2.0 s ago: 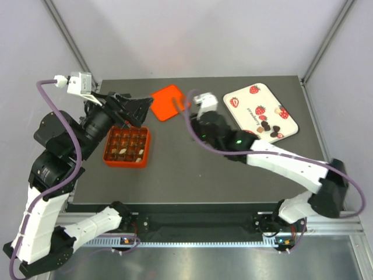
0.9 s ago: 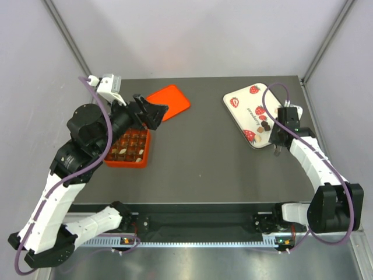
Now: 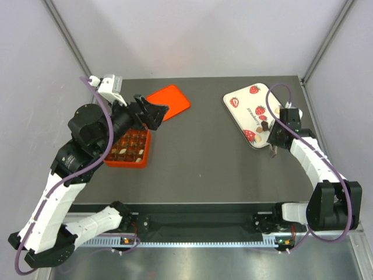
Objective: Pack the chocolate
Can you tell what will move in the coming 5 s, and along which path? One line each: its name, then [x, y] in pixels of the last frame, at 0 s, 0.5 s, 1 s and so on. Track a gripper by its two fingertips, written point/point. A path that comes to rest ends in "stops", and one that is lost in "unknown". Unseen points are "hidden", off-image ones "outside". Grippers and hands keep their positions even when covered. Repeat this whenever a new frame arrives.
metal tongs: [274, 139] [275, 140] [276, 135] [228, 127] [169, 140] [150, 147] [148, 149] [148, 148] [186, 139] [249, 126] [272, 134]
dark heart-shaped chocolate: hidden hidden hidden [207, 108] [155, 122] [135, 130] [132, 134] stops
robot's left gripper: [146, 104]/[167, 106] [145, 105]/[165, 107] [146, 102]/[167, 105] [138, 87]/[160, 90] [125, 88]/[147, 91] [120, 88]/[143, 91] [121, 89]/[143, 92] [123, 90]/[145, 92] [125, 89]/[148, 91] [134, 95]/[157, 97] [139, 98]/[160, 100]
robot's right gripper: [271, 141]/[277, 143] [272, 143]/[278, 145] [275, 138]/[280, 140] [236, 125]/[241, 125] [160, 144]/[164, 142] [149, 150]/[153, 147] [147, 154]/[152, 151] [147, 155]/[152, 151] [165, 139]/[171, 135] [250, 124]/[257, 125] [270, 138]/[277, 140]

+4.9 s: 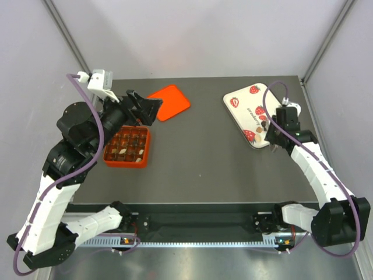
metal tongs: [272, 134] [271, 135] [271, 137] [271, 138] [247, 131] [210, 129] [151, 137] [141, 149] [140, 149] [180, 145] [223, 140]
dark square chocolate: [267, 128] [268, 127] [268, 126] [269, 125] [241, 117] [199, 114] [135, 124] [125, 138] [124, 142] stops
robot's left gripper: [139, 98]/[160, 100] [139, 98]/[161, 100] [141, 97]/[162, 99] [141, 97]/[162, 99] [141, 97]/[162, 99] [138, 93]/[159, 96] [133, 93]/[155, 96] [130, 93]/[151, 97] [130, 94]/[151, 97] [130, 94]/[151, 97] [140, 101]/[161, 103]
robot's right gripper: [269, 136]/[276, 138] [268, 140]/[275, 142] [269, 141]/[276, 142] [270, 141]/[275, 143] [270, 135]/[275, 136] [207, 129]/[211, 128] [149, 139]/[152, 137] [140, 153]/[143, 150] [140, 152]/[146, 148] [159, 140]/[164, 136] [241, 122]/[249, 122]

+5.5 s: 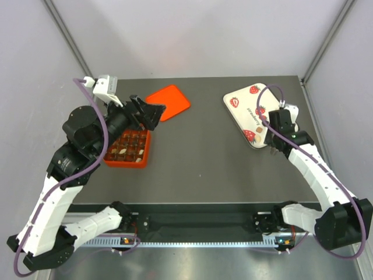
metal tongs: [270, 135] [267, 134] [266, 134] [265, 134] [258, 132] [239, 126] [189, 123] [139, 139] [128, 148] [129, 148] [146, 144]
brown round chocolate: [265, 123] hidden hidden hidden hidden [223, 107] [178, 106] [123, 126] [111, 136] [114, 140] [114, 141]
robot's left gripper: [143, 103]/[164, 105] [144, 103]/[164, 105] [146, 103]/[166, 105] [145, 103]/[166, 105] [142, 99]/[163, 101] [144, 95]/[165, 97] [139, 91]/[160, 93] [135, 90]/[155, 93] stops
robot's right gripper: [272, 139]/[280, 141] [266, 134]/[274, 136] [264, 136]/[272, 137] [263, 136]/[270, 138] [264, 136]/[270, 137] [260, 128]/[265, 129] [186, 124]/[191, 123] [135, 139]/[139, 137] [130, 153]/[135, 150] [130, 153]/[136, 149] [136, 148]/[141, 144]

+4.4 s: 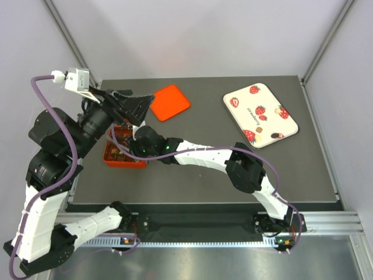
metal tongs: [127, 148] [144, 144] [185, 136] [251, 131] [278, 141] [275, 144] [272, 145] [273, 143] [271, 136] [225, 124] [166, 131]
dark oval chocolate: [274, 135] [274, 135] [274, 135] hidden hidden hidden hidden hidden hidden [212, 107] hidden
robot's left gripper: [133, 90]/[153, 94] [133, 90]/[154, 94] [144, 91]/[165, 93] [162, 110]/[182, 111] [164, 120]/[183, 121] [162, 119]/[181, 120] [162, 119]/[181, 119] [161, 114]/[181, 115] [162, 113]/[181, 113] [153, 100]/[173, 101] [137, 97]/[158, 99]
robot's right gripper: [130, 153]/[135, 149] [134, 149]/[140, 144] [185, 132]/[191, 130] [255, 132]/[262, 133] [274, 145]/[281, 147] [271, 147]/[279, 150] [270, 147]/[275, 149] [270, 146]/[275, 147] [270, 137]/[274, 139] [226, 125]/[230, 125] [160, 130]/[164, 129]

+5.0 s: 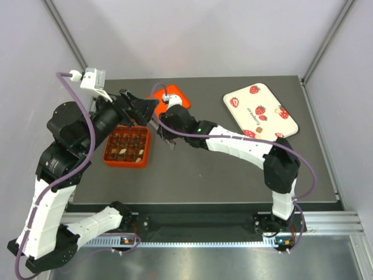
metal tongs: [160, 131] [158, 137] [156, 141] [180, 132] [213, 143] [223, 150] [225, 153] stops
robot's left gripper: [136, 97]/[157, 99] [134, 98]/[156, 100] [134, 98]/[156, 100] [136, 98]/[157, 100] [144, 102]/[166, 103] [146, 103]/[168, 103] [149, 107]/[170, 106] [159, 96]/[179, 97] [176, 99]/[188, 105] [170, 110]/[180, 115] [173, 113]/[177, 116]
robot's right gripper: [158, 132]/[162, 130] [155, 141]/[159, 140] [155, 142]/[160, 140] [175, 135]/[181, 133] [217, 145]/[222, 144] [226, 153]/[234, 153] [220, 157]/[234, 156] [220, 143]/[241, 144] [229, 138]/[249, 139] stops

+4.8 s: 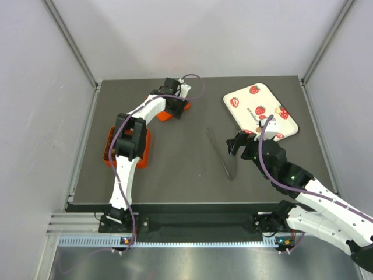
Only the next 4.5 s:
orange square lid: [168, 103] [168, 101] [177, 104] [188, 115] [195, 129] [192, 128] [188, 124] [184, 118] [183, 122] [183, 122]
robot's left gripper: [171, 113]/[179, 117] [178, 114]/[178, 114] [186, 91]/[186, 91] [197, 121]/[197, 121] [200, 134]/[200, 134] [199, 136]/[199, 136] [166, 83]/[182, 85] [105, 90]/[118, 84] [97, 129]/[107, 123] [107, 139]/[113, 136]
robot's right gripper: [228, 139]/[249, 140] [226, 137]/[245, 138] [227, 108]/[243, 101] [225, 120]/[234, 100] [215, 128]/[216, 106] [208, 135]/[208, 134] [202, 123]/[202, 121] [190, 111]/[191, 111] [196, 121]/[196, 120] [196, 120]/[196, 120]

